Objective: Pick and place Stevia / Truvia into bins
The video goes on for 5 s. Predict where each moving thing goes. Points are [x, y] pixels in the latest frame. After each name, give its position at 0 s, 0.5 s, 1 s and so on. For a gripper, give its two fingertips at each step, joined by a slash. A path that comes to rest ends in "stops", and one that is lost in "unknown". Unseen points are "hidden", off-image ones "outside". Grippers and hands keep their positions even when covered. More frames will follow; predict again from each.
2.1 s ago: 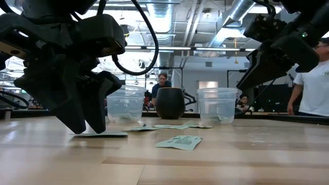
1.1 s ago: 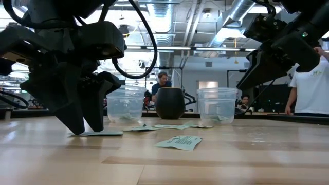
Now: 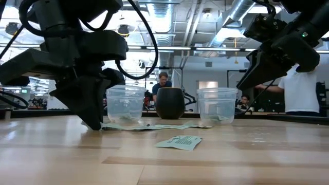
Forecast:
green sweetener packet: [103, 126] [113, 76] [127, 67] [125, 73] [125, 117] stops
robot's left gripper: [98, 131]/[98, 131] [119, 76]/[118, 76] [129, 64]/[129, 64] [125, 73]/[124, 73] [127, 72]/[125, 74] [129, 44]/[128, 43] [122, 25]/[122, 21] [126, 51]/[123, 47] [137, 92]/[131, 94] [149, 84]/[143, 86] [152, 82]/[141, 86]
robot's right gripper: [240, 88]/[238, 88] [240, 88]/[238, 87] [240, 88]/[238, 87] [240, 88]/[238, 87] [240, 88]/[238, 87] [234, 81]/[233, 82] [225, 73]/[225, 75] [226, 76]/[226, 77] [229, 80]/[229, 80] [231, 82]/[231, 83] [231, 82]/[231, 83]

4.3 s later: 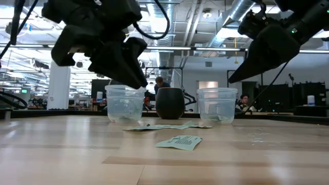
green sweetener packet: [142, 128] [142, 128] [142, 128] [142, 128] [142, 128] [142, 128] [142, 128] [142, 128] [138, 129] [131, 130] [127, 129]
robot's left gripper: [148, 85]/[143, 87] [151, 83]/[141, 86] [151, 82]/[139, 85] [156, 94]/[143, 98] [156, 109]/[142, 112] [155, 112]/[142, 114] [156, 126]/[143, 128] [153, 128]/[139, 129] [147, 128]/[143, 129] [140, 128]/[140, 128] [140, 112]/[140, 112]
robot's right gripper: [230, 81]/[230, 81] [231, 82]/[231, 83] [231, 82]/[230, 83] [233, 85]/[232, 85] [236, 88]/[235, 88] [234, 75]/[232, 74] [255, 61]/[247, 61] [255, 61]/[246, 61] [237, 31]/[231, 34] [248, 8]/[242, 14] [253, 23]/[248, 27]

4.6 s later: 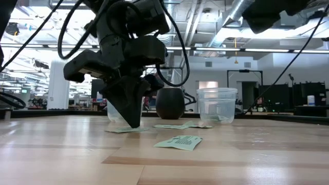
green sweetener packet: [127, 129] [127, 129] [127, 129] [126, 129] [126, 129] [126, 129] [130, 127] [133, 125] [125, 124] [122, 108] [126, 85]
robot's left gripper: [139, 126]/[139, 126] [137, 111]/[137, 111] [141, 112]/[124, 112] [139, 113]/[120, 114] [141, 112]/[121, 115] [140, 127]/[119, 131] [140, 133]/[119, 137] [135, 132]/[119, 134] [126, 131]/[121, 132] [121, 115]/[121, 115] [126, 75]/[125, 75]
robot's right gripper: [250, 12]/[244, 17] [254, 28]/[249, 32] [256, 31]/[251, 35] stops

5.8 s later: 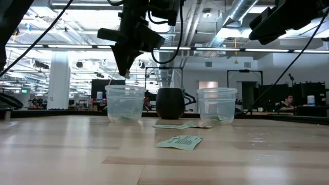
green sweetener packet: [126, 75] [122, 113] stops
green sweetener packet: [180, 142] [180, 142] [180, 142] [180, 142] [180, 142] [180, 142] [180, 142] [182, 142] [183, 143] [184, 143] [180, 133]
robot's left gripper: [122, 76]/[121, 76] [122, 75]/[115, 73] [144, 16]/[141, 9] [145, 35]/[140, 27] [168, 32]/[163, 22] [173, 84]/[166, 78] [176, 105]/[167, 104] [185, 97]/[174, 95] [190, 120]/[178, 125] [191, 134]/[180, 141] [193, 139]/[184, 145]
robot's right gripper: [256, 34]/[251, 38] [257, 36]/[252, 39] [256, 36]/[252, 39] [256, 35]/[251, 39] [257, 37]/[252, 41] [260, 43]/[255, 46] [265, 50]/[260, 53] [295, 27]/[283, 30] [302, 20]/[289, 25] stops

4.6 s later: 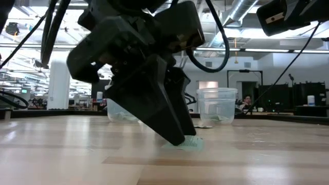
green sweetener packet: [185, 143] [179, 131] [174, 118] [168, 106] [151, 93] [133, 80] [126, 90] [127, 112] stops
robot's left gripper: [194, 137]/[184, 144] [193, 140]/[184, 145] [190, 140]/[188, 142] [172, 105]/[171, 105] [135, 74]/[134, 75] [127, 67]/[126, 67] [129, 75]/[129, 76] [129, 72]/[126, 77] [135, 27]/[136, 29] [117, 13]/[116, 7] [100, 11]/[93, 2]
robot's right gripper: [301, 20]/[289, 25] [302, 20]/[289, 24] [302, 20]/[289, 24] [303, 21]/[290, 26] [303, 21]/[290, 25] [303, 21]/[290, 26] [305, 29]/[292, 34] [305, 29]/[292, 33] [285, 27]/[276, 31] [229, 46]/[226, 50] [204, 80]/[204, 82]

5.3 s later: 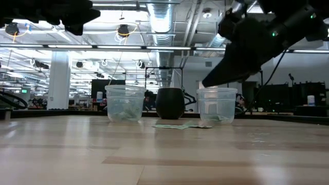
green sweetener packet: [197, 125] [197, 125] [197, 125] [197, 125] [197, 125] [196, 125] [200, 104] [204, 83] [208, 70] [212, 89] [214, 100]
clear plastic tub: [217, 105] [215, 105] stops
robot's right gripper: [204, 84]/[205, 85] [193, 110]/[196, 111] [185, 117]/[188, 118] [190, 120]/[196, 119] [200, 129]/[206, 126] [205, 130]/[207, 129] [204, 119]/[205, 118] [205, 54]/[205, 54] [208, 72]/[209, 72] [216, 96]/[216, 95] [214, 97]/[215, 94]

